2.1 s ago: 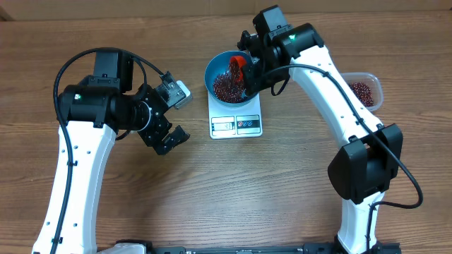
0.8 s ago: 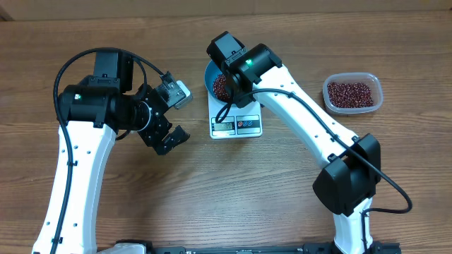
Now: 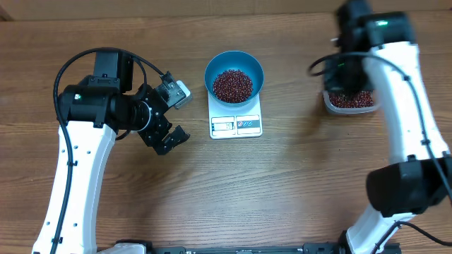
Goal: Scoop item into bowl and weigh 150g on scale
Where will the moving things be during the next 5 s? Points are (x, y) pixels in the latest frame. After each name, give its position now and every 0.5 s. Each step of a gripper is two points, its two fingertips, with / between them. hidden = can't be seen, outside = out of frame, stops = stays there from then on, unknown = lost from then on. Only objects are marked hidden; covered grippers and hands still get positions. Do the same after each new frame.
red measuring scoop: hidden (352, 93) (371, 96) (370, 95) (369, 93) (369, 91) (366, 92) (361, 95) (360, 96) stops
robot's right gripper: (339, 91)/(339, 91) (349, 104)/(349, 104) (366, 103)/(366, 103) (370, 102)/(370, 102) (373, 98)/(375, 100) (376, 94)/(380, 99) (376, 91)/(382, 100) (375, 92)/(382, 101) (373, 98)/(374, 99) (373, 99)/(373, 99) (368, 93)/(368, 93)

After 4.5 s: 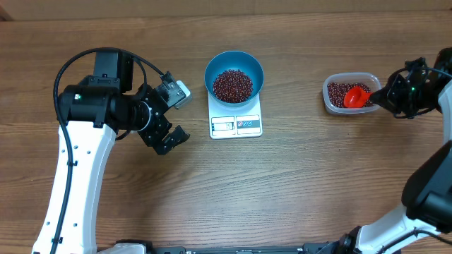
red measuring scoop: (359, 97) (362, 99) (364, 100) (366, 101) (365, 101) (362, 101) (359, 102) (355, 102) (348, 101) hidden hidden
robot's right gripper: (373, 99)/(373, 99) (368, 93)/(368, 93) (366, 90)/(366, 90) (370, 92)/(370, 92) (368, 93)/(368, 93) (365, 95)/(365, 95) (359, 95)/(359, 95) (353, 96)/(353, 96) (343, 100)/(344, 100) (338, 101)/(338, 101) (336, 101)/(336, 101)

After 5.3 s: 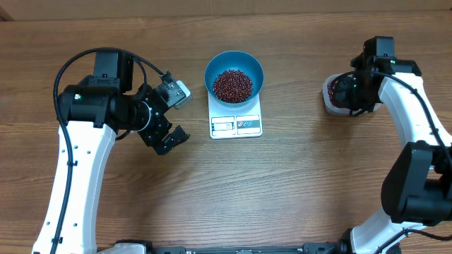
red measuring scoop: hidden hidden hidden (349, 97) (355, 96) (362, 95) (329, 85) (297, 74) (275, 69) (261, 67) (248, 66)
robot's right gripper: (337, 102)/(337, 102) (341, 104)/(341, 104) (344, 103)/(344, 103) (354, 105)/(354, 105) (367, 105)/(367, 105) (372, 105)/(372, 105) (367, 99)/(367, 99) (320, 90)/(320, 90) (270, 84)/(270, 84) (258, 78)/(258, 78) (254, 80)/(255, 80)

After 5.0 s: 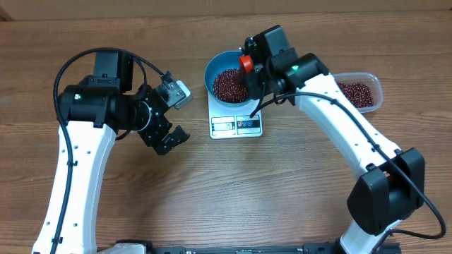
red measuring scoop: (248, 66) hidden hidden hidden hidden hidden hidden (348, 98) (355, 97) (360, 96) (353, 90)
robot's right gripper: (255, 80)/(255, 80) (243, 83)/(243, 83) (273, 78)/(273, 77) (362, 93)/(362, 92) (360, 101)/(360, 101) (359, 98)/(360, 98) (337, 104)/(337, 104) (346, 101)/(346, 101) (361, 103)/(361, 103) (375, 103)/(375, 103) (373, 102)/(373, 102)

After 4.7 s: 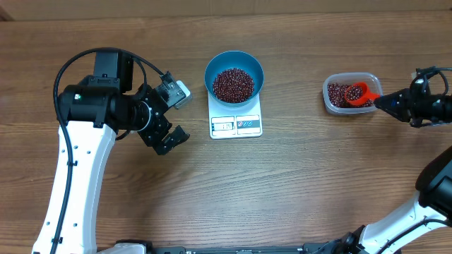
red measuring scoop: (362, 95) (345, 85) (328, 75) (291, 68) (278, 71) (265, 74) (252, 77) (239, 78) (247, 69) (276, 60) (306, 51)
robot's right gripper: (375, 104)/(375, 104) (371, 100)/(372, 100) (342, 88)/(342, 88) (308, 79)/(308, 79) (294, 76)/(294, 76) (294, 73)/(294, 73) (262, 83)/(262, 83) (248, 85)/(248, 85) (250, 80)/(250, 80) (250, 76)/(250, 76) (251, 71)/(251, 71)

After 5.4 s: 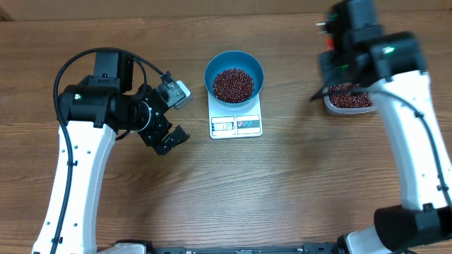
red measuring scoop: (330, 44) hidden hidden hidden (342, 99) (350, 97) (358, 95) (343, 81) (296, 77) (249, 74) (244, 70)
robot's right gripper: (339, 68)/(339, 68) (352, 100)/(352, 100) (353, 98)/(353, 98) (347, 100)/(347, 100) (342, 103)/(342, 103) (358, 102)/(358, 102) (370, 103)/(370, 103) (354, 92)/(354, 92) (301, 74)/(301, 74) (261, 81)/(261, 81) (256, 80)/(256, 80)

